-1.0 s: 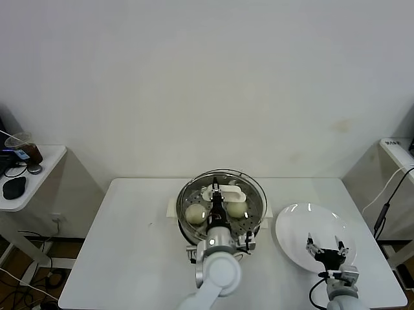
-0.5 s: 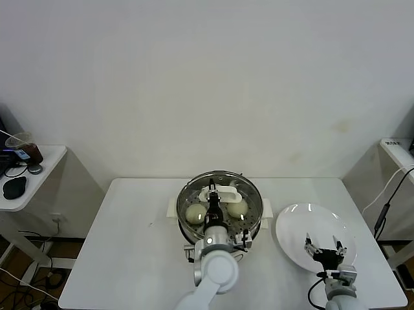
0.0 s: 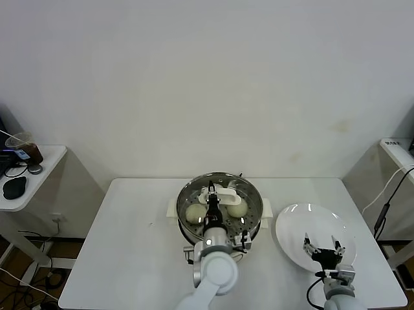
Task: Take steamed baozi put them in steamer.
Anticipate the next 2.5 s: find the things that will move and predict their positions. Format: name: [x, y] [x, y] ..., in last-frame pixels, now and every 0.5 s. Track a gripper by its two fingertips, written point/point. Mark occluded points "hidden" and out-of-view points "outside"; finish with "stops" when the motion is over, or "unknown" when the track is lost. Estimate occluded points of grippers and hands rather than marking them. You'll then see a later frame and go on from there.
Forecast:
robot's left gripper: [212, 182]/[212, 184] [213, 182]/[213, 187] [208, 183]/[212, 199] [161, 181]/[177, 200] [124, 214]/[152, 225] [107, 241]/[137, 245]
robot's right gripper: [335, 236]/[309, 232] [335, 235]/[309, 232] [338, 235]/[312, 231] [328, 231]/[302, 229] [311, 231]/[285, 231] [319, 238]/[292, 237]

